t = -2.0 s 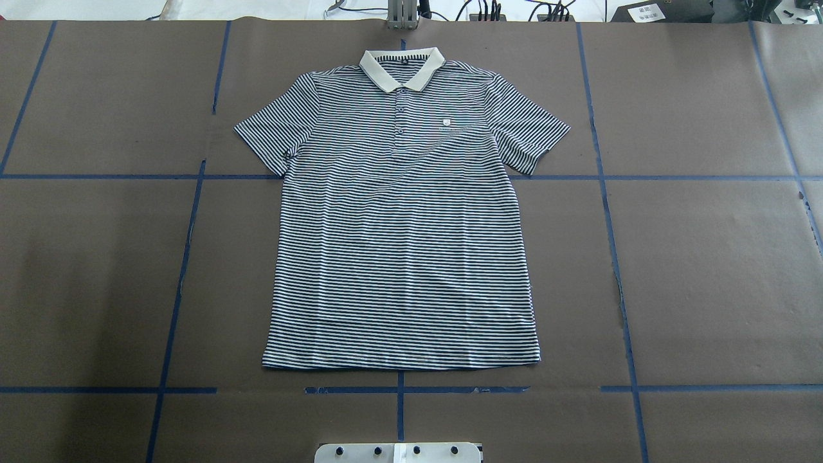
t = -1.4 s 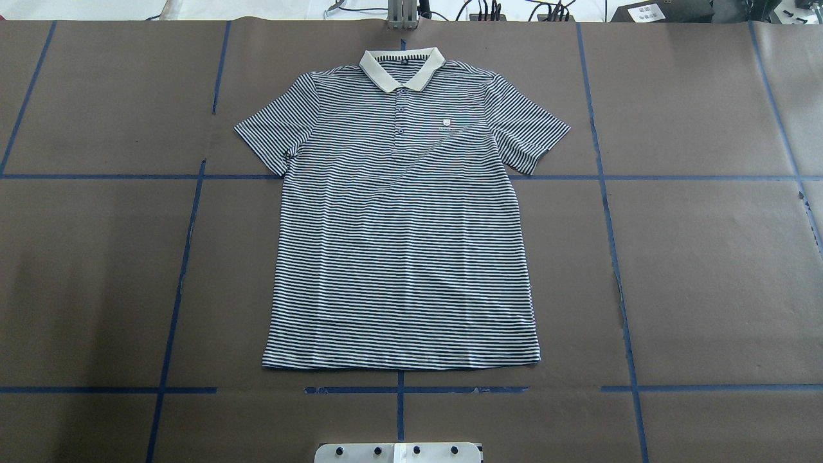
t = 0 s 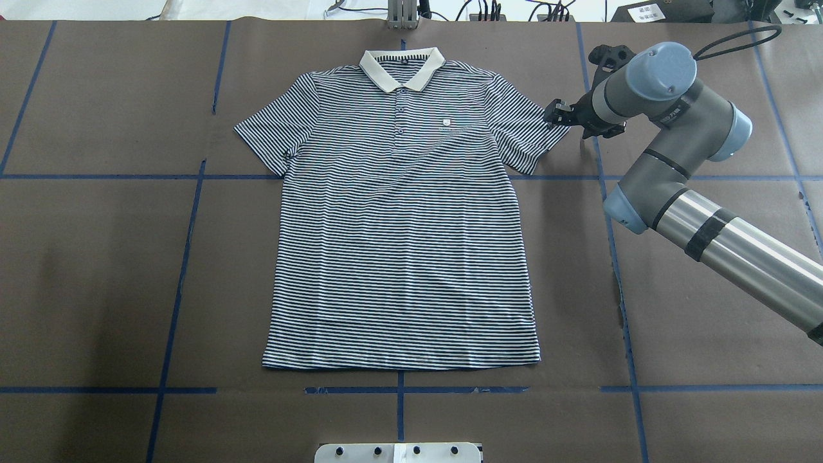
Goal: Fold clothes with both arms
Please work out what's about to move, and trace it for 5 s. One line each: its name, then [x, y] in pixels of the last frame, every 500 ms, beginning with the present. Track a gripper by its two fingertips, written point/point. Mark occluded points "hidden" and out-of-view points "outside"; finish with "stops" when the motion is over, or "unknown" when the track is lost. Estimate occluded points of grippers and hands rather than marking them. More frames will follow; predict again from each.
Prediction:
robot's left gripper: outside outside outside outside outside outside [47, 111]/[77, 117] [180, 113]/[213, 114] [196, 100]/[228, 101] [219, 111]/[244, 111] [237, 125]/[258, 124]
robot's right gripper: [548, 125]/[580, 134] [550, 125]/[577, 132] [555, 125]/[561, 127] [498, 123]/[499, 123] [445, 105]/[446, 105] [433, 95]/[440, 98] [436, 84]/[473, 99] [498, 93]/[538, 111] [573, 93]/[612, 112] [592, 100]/[632, 117] [593, 104]/[633, 121]

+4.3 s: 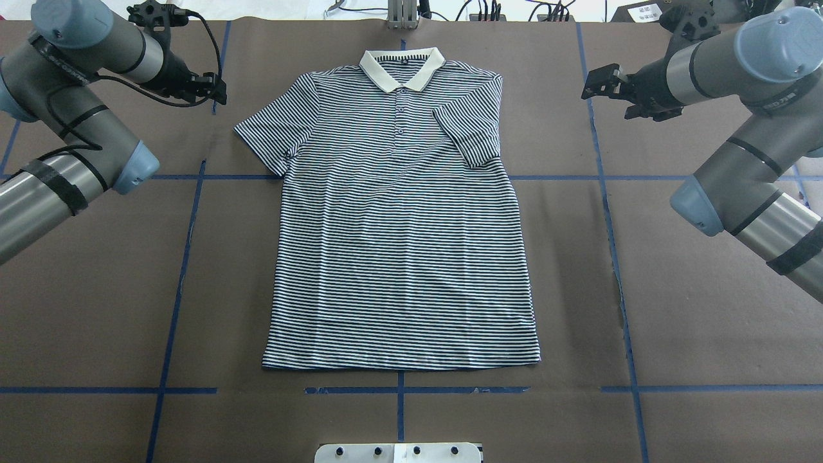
robot's left gripper: [206, 103]/[233, 104] [232, 120]/[256, 120] [237, 127]/[259, 126] [240, 129]/[258, 129] [271, 114]/[271, 114] [319, 105]/[320, 105] [342, 108]/[343, 108] [334, 107]/[353, 103] [336, 134]/[358, 128] [320, 153]/[344, 146] [315, 156]/[340, 150]
robot's right gripper: [588, 97]/[627, 114] [594, 103]/[633, 120] [593, 105]/[632, 122] [593, 106]/[632, 122] [593, 107]/[633, 122] [594, 108]/[634, 123] [591, 107]/[631, 122] [579, 112]/[618, 127] [527, 192]/[568, 208] [493, 306]/[535, 326] [501, 342]/[534, 360]

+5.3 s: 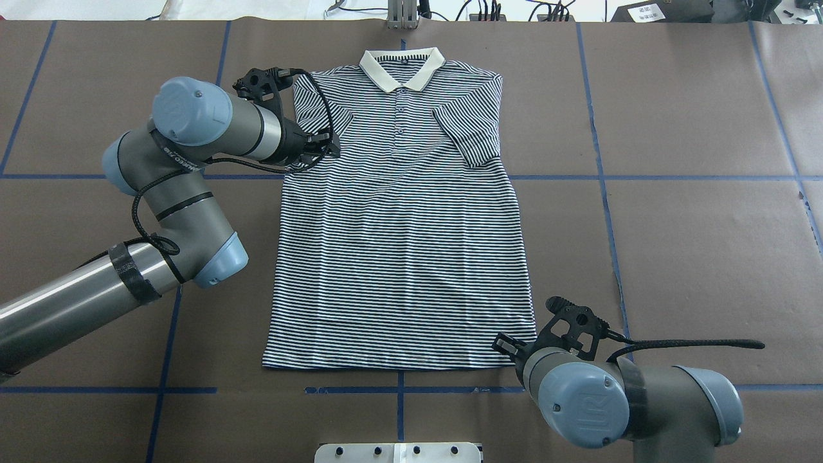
striped polo shirt: [401, 216] [401, 216] [401, 216] [401, 216] [401, 216] [401, 216] [401, 216] [401, 216] [401, 218] [402, 225] [405, 250]
robot's left gripper: [315, 157]/[340, 151] [315, 158]/[340, 152] [314, 158]/[338, 152] [303, 175]/[328, 167] [296, 266]/[320, 256] [262, 330]/[288, 321] [260, 347]/[287, 339] [261, 356]/[285, 349] [274, 355]/[278, 354] [284, 366]/[286, 365] [283, 388]/[284, 387]
robot's right gripper: [508, 344]/[539, 361] [517, 347]/[548, 364] [527, 353]/[536, 358] [525, 355]/[526, 355] [524, 357]/[525, 358] [525, 357]/[526, 358] [525, 357]/[526, 357] [526, 357]/[527, 357] [526, 357]/[527, 358] [536, 376]/[536, 376] [546, 367]/[547, 368]

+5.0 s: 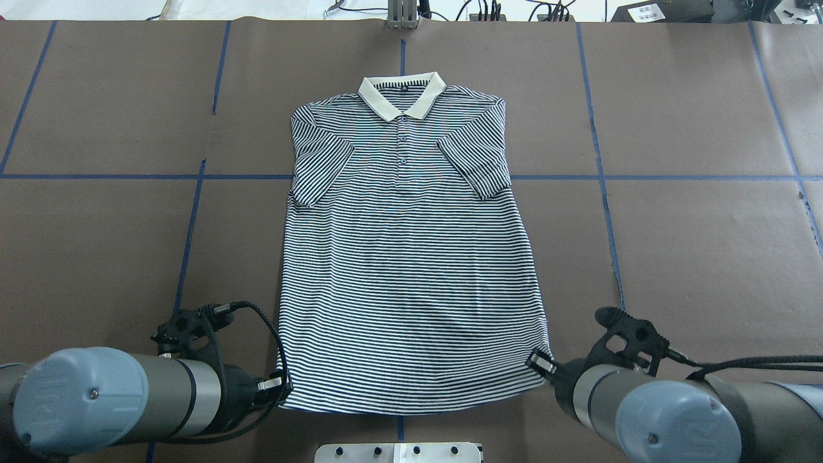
striped polo shirt: [405, 252] [405, 205] [405, 172] [404, 165] stops
robot's left gripper: [282, 389]/[284, 389] [303, 251]/[304, 250] [283, 136]/[284, 136] [287, 101]/[288, 101] [287, 98]/[288, 97] [284, 96]/[286, 95] [286, 93]/[294, 90] [282, 97]/[291, 94] stops
robot's right gripper: [546, 371]/[547, 371] [534, 229]/[535, 230] [532, 128]/[533, 128] [520, 89]/[521, 89] [514, 88]/[515, 89] [508, 90]/[510, 91] [500, 99]/[520, 110] [512, 177]/[535, 193] [512, 202]/[535, 218] [508, 201]/[530, 217] [516, 211]/[520, 213]

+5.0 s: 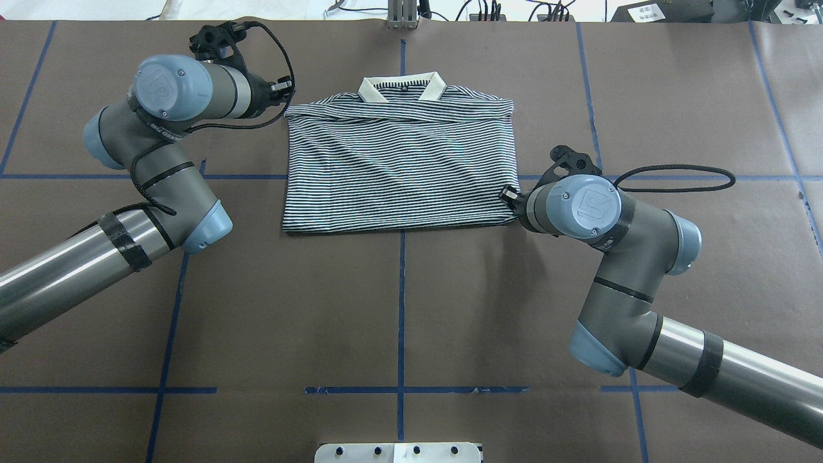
striped polo shirt: [403, 159] [409, 172] [449, 229] [479, 296] [481, 314] stops
robot's left gripper: [281, 100]/[290, 96] [283, 99]/[291, 95] [285, 97]/[294, 94] [295, 105]/[304, 102] [333, 155]/[342, 151] [359, 193]/[369, 188] [340, 240]/[353, 232] [337, 271]/[353, 264] [330, 279]/[347, 274] [331, 294]/[352, 288] [328, 297]/[351, 290]
robot's right gripper: [516, 210]/[520, 213] [521, 232]/[523, 233] [558, 364]/[560, 365] [558, 438]/[568, 443] [529, 392]/[573, 414] [507, 340]/[558, 367] [507, 267]/[554, 297] [510, 255]/[557, 282] [509, 256]/[557, 282] [507, 257]/[554, 283] [497, 255]/[544, 281]

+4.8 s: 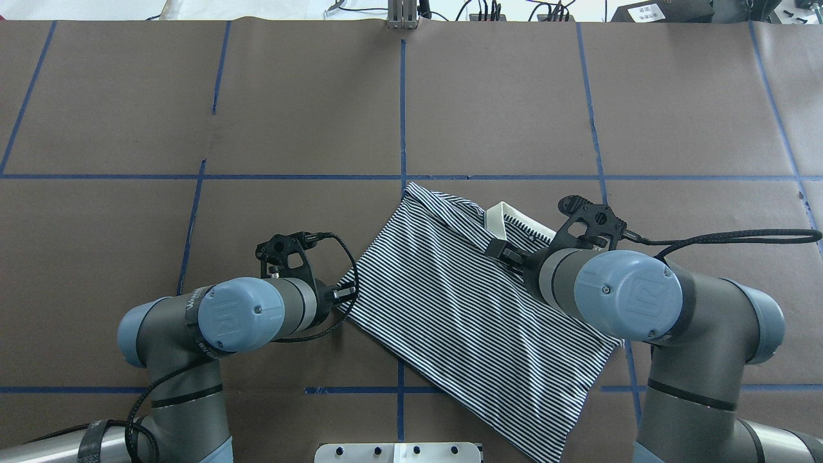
striped polo shirt: [481, 314] [481, 314] [470, 304] [431, 271] [392, 237] [370, 219] stops
robot's left gripper: [329, 296]/[351, 290] [328, 297]/[347, 291] [334, 279]/[335, 279] [300, 183]/[301, 183] [299, 98]/[300, 97] [292, 100]/[303, 96] [286, 104]/[299, 101] stops
robot's right gripper: [498, 255]/[545, 281] [496, 255]/[543, 281] [496, 256]/[543, 281] [497, 257]/[543, 282] [490, 256]/[536, 282] [450, 271]/[493, 297] [421, 284]/[460, 314] [416, 294]/[452, 322] [418, 302]/[445, 324] [416, 304]/[441, 324] [422, 302]/[431, 309]

